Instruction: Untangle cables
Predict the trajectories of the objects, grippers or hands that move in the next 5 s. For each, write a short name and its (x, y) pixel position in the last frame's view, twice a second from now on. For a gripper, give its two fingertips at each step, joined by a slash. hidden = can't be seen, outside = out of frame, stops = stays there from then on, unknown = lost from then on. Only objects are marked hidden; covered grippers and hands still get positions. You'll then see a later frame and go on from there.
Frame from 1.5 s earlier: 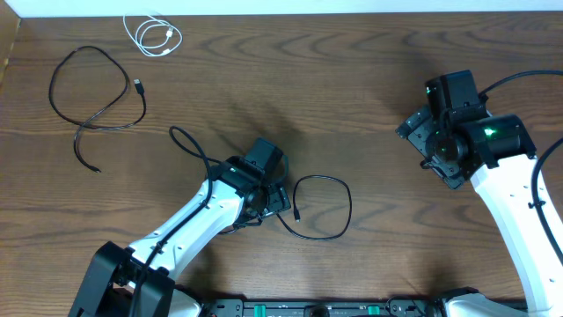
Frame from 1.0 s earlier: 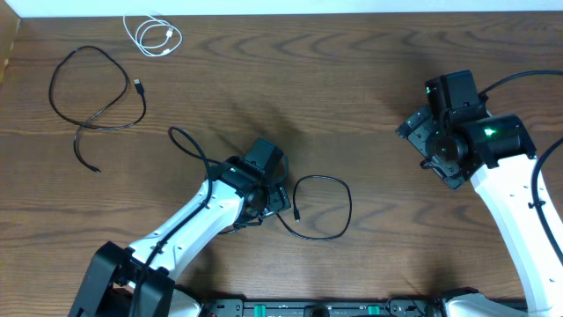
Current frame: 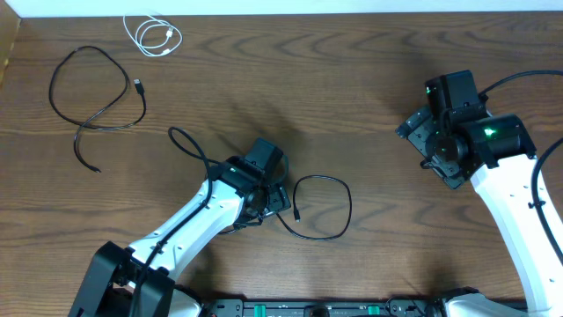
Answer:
black USB cable: (278, 207) (278, 207) (278, 207) (278, 207) (278, 207) (276, 206) (257, 189) (195, 161) (129, 154) (70, 151) hidden
robot's left gripper: (251, 216)/(282, 204) (245, 208)/(271, 193) (253, 213)/(277, 199) (260, 213)/(275, 204) (263, 207)/(272, 202) (267, 203)/(268, 202) (243, 161)/(244, 160) (170, 130)/(171, 129) (84, 103)/(85, 102) outside outside

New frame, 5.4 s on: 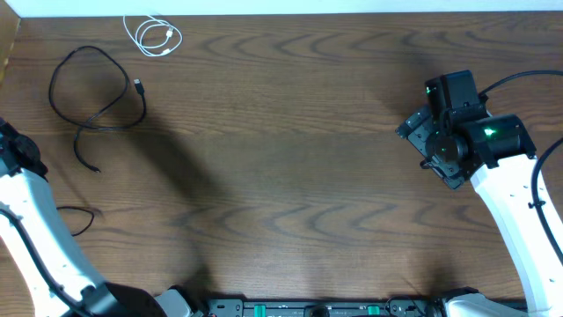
long black cable: (95, 104) (95, 104) (96, 103) (98, 102) (99, 101) (99, 101) (99, 100) (98, 97) (97, 93) stops
black USB cable: (37, 208) (45, 203) (53, 198) (68, 200) (75, 205) (75, 207) stops
robot's left gripper: outside (12, 176)/(13, 175) (4, 204)/(5, 203) (43, 180)/(44, 179) (61, 201)/(67, 176) (46, 178)/(55, 154) (73, 135)/(91, 117) (90, 144)/(99, 136) (96, 119)/(97, 118) (82, 124)/(94, 109) (46, 210)/(58, 182)

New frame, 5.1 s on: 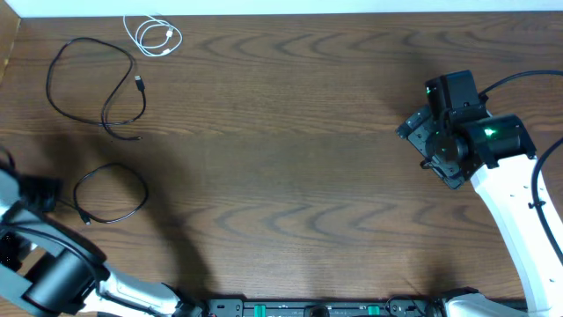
black USB cable: (75, 210) (73, 212) (73, 212) (72, 204) (77, 189) stops
robot's left gripper: (47, 228)/(57, 199) (28, 269)/(30, 238) (42, 260)/(43, 240) (36, 241)/(37, 226) (43, 221)/(49, 194) (10, 210)/(19, 172) (109, 112)/(126, 79) (235, 125)/(275, 122) (185, 151)/(237, 152) (169, 190)/(222, 190) (169, 190)/(222, 190)

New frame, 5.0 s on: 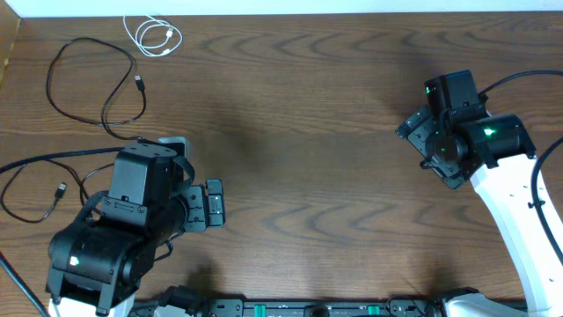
robot's right gripper: (413, 130)/(447, 166) (413, 130)/(447, 166) (414, 130)/(448, 166) (416, 132)/(450, 168) (420, 137)/(462, 167) (424, 131)/(472, 154) (441, 131)/(496, 152) (445, 140)/(501, 161) (448, 144)/(505, 165) (456, 149)/(513, 170) (462, 158)/(521, 180)

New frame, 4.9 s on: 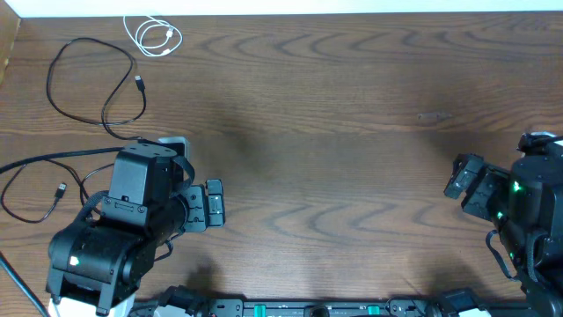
robot's right gripper: (462, 158)/(521, 180) (473, 164)/(533, 188) (472, 165)/(530, 184) (451, 165)/(506, 173) (443, 164)/(495, 170) (432, 167)/(481, 172) (428, 173)/(479, 177) stops

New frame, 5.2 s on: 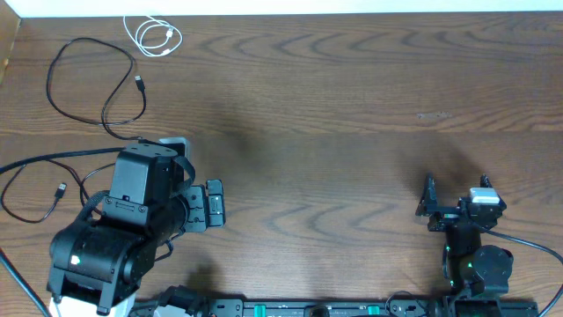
robot's left gripper: (169, 190)/(222, 190) (169, 190)/(222, 190) (169, 190)/(222, 190) (170, 184)/(222, 190) (181, 192)/(228, 203) (178, 185)/(224, 195) (171, 172)/(219, 179) (169, 170)/(216, 175) (172, 175)/(218, 180) stops

